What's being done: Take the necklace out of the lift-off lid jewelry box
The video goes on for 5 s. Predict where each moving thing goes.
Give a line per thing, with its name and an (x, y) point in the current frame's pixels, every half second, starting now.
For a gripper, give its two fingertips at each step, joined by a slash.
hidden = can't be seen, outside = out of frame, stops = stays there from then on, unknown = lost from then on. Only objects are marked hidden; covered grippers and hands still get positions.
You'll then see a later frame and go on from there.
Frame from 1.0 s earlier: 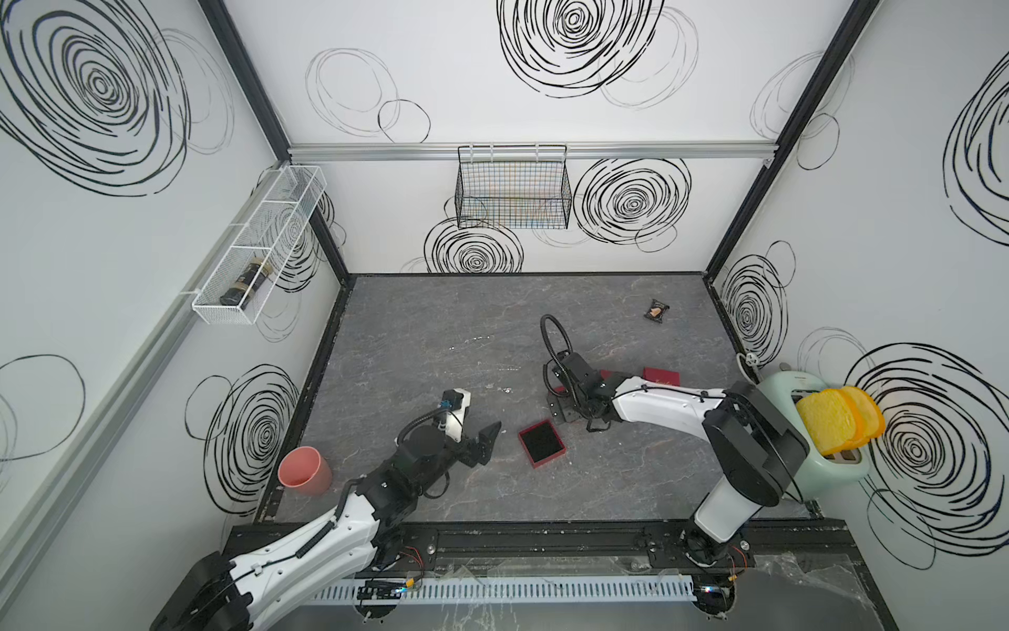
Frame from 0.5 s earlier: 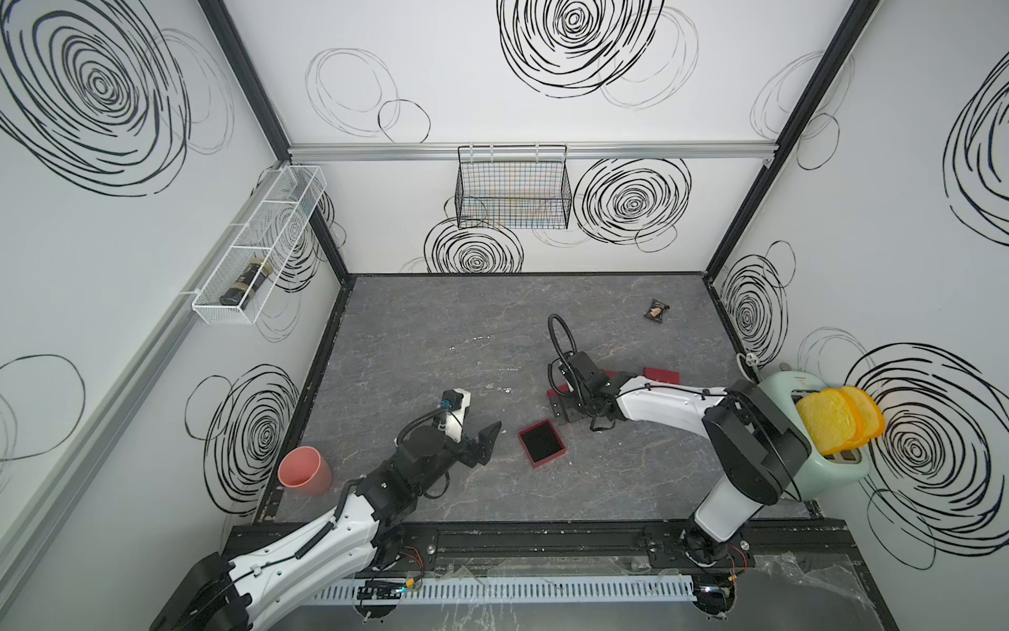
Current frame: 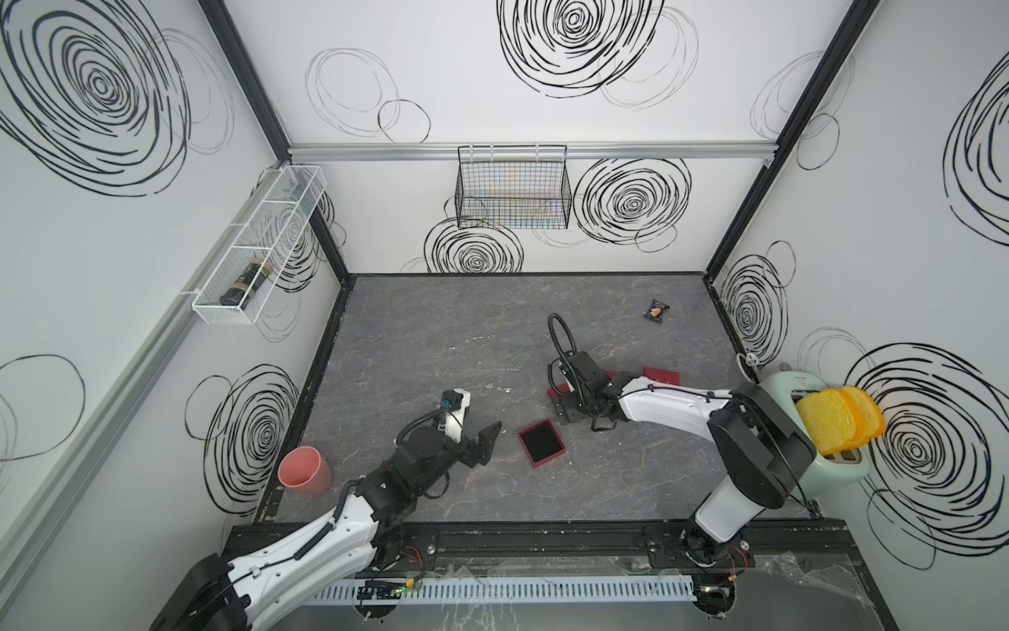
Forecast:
red jewelry box lid: (569, 396) (554, 415) (547, 430) (544, 436) stops
left gripper: (500, 423)/(468, 410) (502, 424)/(471, 411) (506, 439)/(478, 423) (514, 451)/(491, 432) (523, 453)/(505, 431) stops
right gripper: (560, 416)/(553, 396) (553, 438)/(546, 416) (547, 453)/(540, 430) stops

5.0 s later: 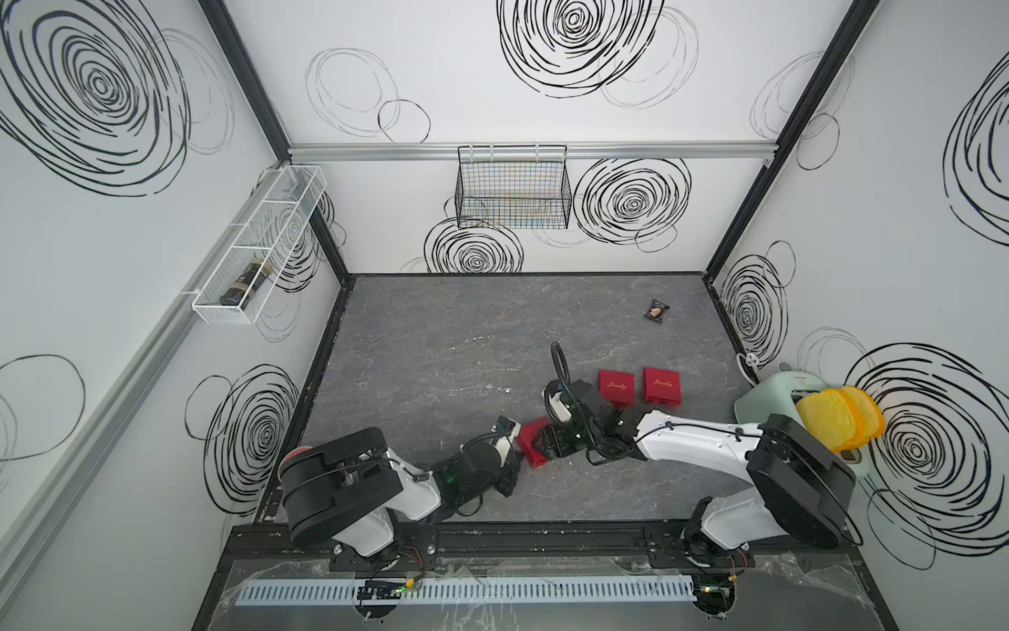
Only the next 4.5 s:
red jewelry box lid: (539, 440) (536, 439) (533, 437) (543, 427) (564, 411) (577, 402) stops
red box base with black lining: (541, 443) (539, 442) (534, 439) (544, 430) (565, 415) (577, 405) stops
left gripper: (523, 453)/(511, 432) (522, 451)/(509, 431) (519, 450)/(508, 429) (511, 434)/(492, 416) (494, 408)/(466, 399) (468, 374)/(434, 372) (439, 355)/(404, 355) (432, 362)/(396, 362) stops
right gripper: (542, 454)/(536, 437) (539, 451)/(533, 432) (536, 450)/(530, 429) (545, 435)/(539, 415) (564, 411)/(559, 392) (594, 374)/(588, 353) (651, 375)/(649, 351) (655, 381)/(655, 355) (649, 386)/(650, 360) (648, 386)/(650, 360)

